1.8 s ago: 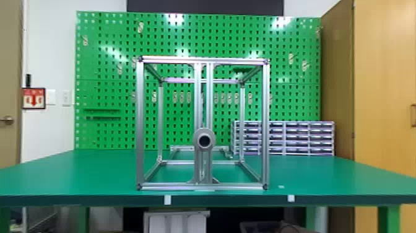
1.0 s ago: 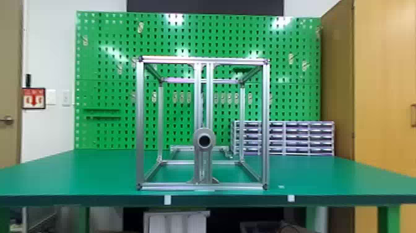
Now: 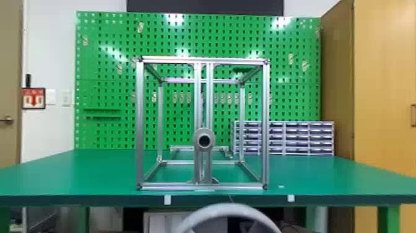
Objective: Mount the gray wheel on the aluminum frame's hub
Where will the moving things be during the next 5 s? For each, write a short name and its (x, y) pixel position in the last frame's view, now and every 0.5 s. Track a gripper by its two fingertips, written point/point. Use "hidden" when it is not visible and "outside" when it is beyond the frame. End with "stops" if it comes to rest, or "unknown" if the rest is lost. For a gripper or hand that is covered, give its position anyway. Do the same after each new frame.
gray five-spoke wheel: (227, 232) (210, 232) (196, 211) (184, 194) (185, 170) (192, 160) (195, 157) (197, 154) stops
robot's left gripper: outside outside outside outside outside outside outside outside outside outside/(151, 230) (129, 208)/(164, 199)
robot's right gripper: outside (265, 216)/(269, 216) (256, 199)/(260, 199) (245, 188)/(250, 188) (247, 170)/(251, 170) (249, 167)/(253, 168) (250, 165)/(254, 166) stops

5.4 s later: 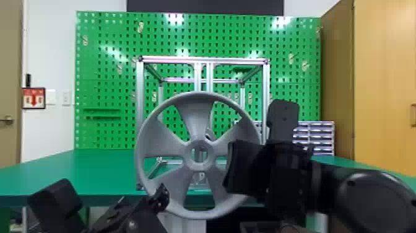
gray five-spoke wheel: (198, 156) (197, 157) (197, 158) (197, 158) (197, 158) (198, 157) (200, 152) (201, 148) stops
robot's left gripper: (135, 194)/(168, 183) (125, 177)/(158, 167) (124, 169)/(155, 161) (132, 168)/(156, 161) (140, 162)/(154, 158) (140, 156)/(153, 153) (144, 151)/(158, 148) (146, 148)/(160, 145) (146, 147)/(161, 144) stops
robot's right gripper: (250, 164)/(254, 165) (249, 165)/(253, 166) (249, 167)/(253, 167) (249, 167)/(253, 168) (249, 168)/(253, 169) (248, 168)/(252, 169) (249, 164)/(253, 165) (247, 161)/(251, 162) (249, 157)/(252, 158) stops

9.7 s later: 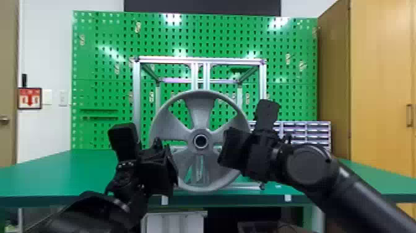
robot's left gripper: (144, 140)/(159, 138) (145, 141)/(161, 139) (143, 144)/(165, 141) (139, 147)/(172, 143) (137, 147)/(172, 144) (134, 144)/(169, 141) (132, 144)/(168, 141) (117, 143)/(156, 140) (100, 154)/(141, 150) (79, 174)/(123, 169) (53, 207)/(101, 199)
robot's right gripper: (240, 155)/(243, 155) (241, 156)/(244, 156) (234, 155)/(251, 159) (226, 153)/(259, 161) (225, 152)/(260, 161) (224, 149)/(259, 158) (225, 147)/(261, 157) (233, 149)/(269, 160) (251, 164)/(290, 177) (266, 200)/(306, 214) (283, 231)/outside

